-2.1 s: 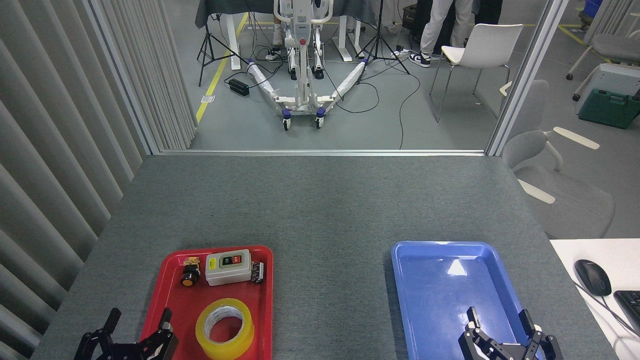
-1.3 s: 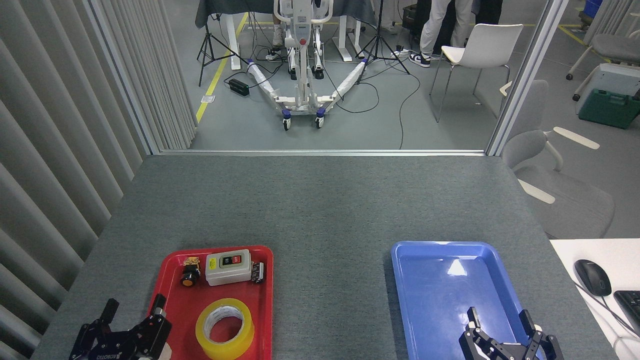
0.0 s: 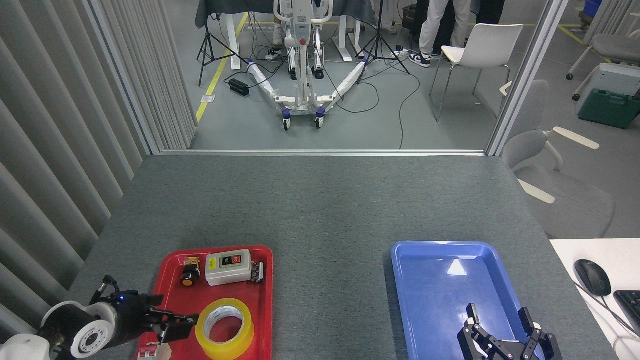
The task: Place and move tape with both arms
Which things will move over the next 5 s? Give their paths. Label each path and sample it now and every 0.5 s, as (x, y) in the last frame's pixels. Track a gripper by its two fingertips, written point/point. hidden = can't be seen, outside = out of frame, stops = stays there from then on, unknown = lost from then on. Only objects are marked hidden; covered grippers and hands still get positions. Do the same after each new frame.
yellow tape roll: (225, 329) (225, 329) (225, 329) (225, 329) (224, 329) (224, 331) (233, 335) (251, 319) (300, 305) (367, 322) (377, 324)
robot's left gripper: (165, 299)/(197, 317) (172, 299)/(203, 316) (184, 300)/(214, 318) (189, 302)/(218, 320) (180, 319)/(210, 333) (197, 323)/(216, 333) (220, 329)/(220, 329) (235, 306)/(235, 306) (293, 282)/(293, 282) (369, 314)/(369, 314) (373, 313)/(373, 313)
robot's right gripper: (517, 309)/(469, 306) (517, 309)/(469, 307) (516, 310)/(467, 308) (515, 311)/(467, 310) (516, 311)/(468, 310) (516, 312)/(468, 311) (516, 312)/(467, 310) (515, 309)/(466, 308) (512, 308)/(463, 308) (460, 328)/(424, 354) (470, 337)/outside

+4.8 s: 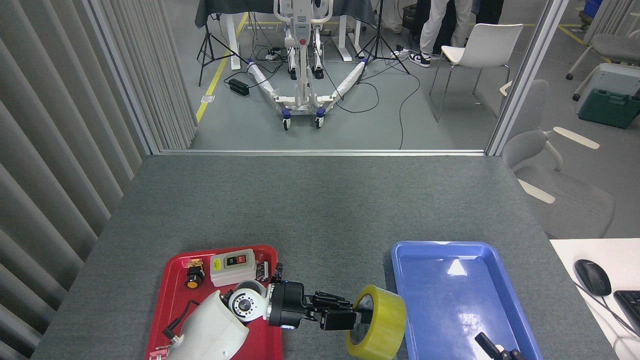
yellow tape roll: (376, 324) (378, 323) (379, 324) (386, 324) (405, 325) (448, 312) (476, 300) (484, 299) (456, 309) (452, 315) (453, 317)
robot's left gripper: (373, 313)/(373, 313) (374, 313)/(374, 313) (375, 315)/(375, 315) (375, 314)/(377, 316) (355, 297)/(366, 310) (296, 276)/(310, 281) (196, 255)/(229, 261) (141, 271)/(185, 267) (164, 263)/(205, 267) (159, 276)/(198, 278) (145, 263)/(187, 266)
robot's right gripper: (474, 336)/outside (445, 339)/outside (399, 333)/outside (377, 347)/(377, 347) (391, 345)/(391, 345) (429, 324)/(429, 324) (462, 298)/(462, 298) (471, 299)/(453, 303) (481, 295)/(449, 299) (484, 285)/(449, 290) (514, 269)/(471, 271)

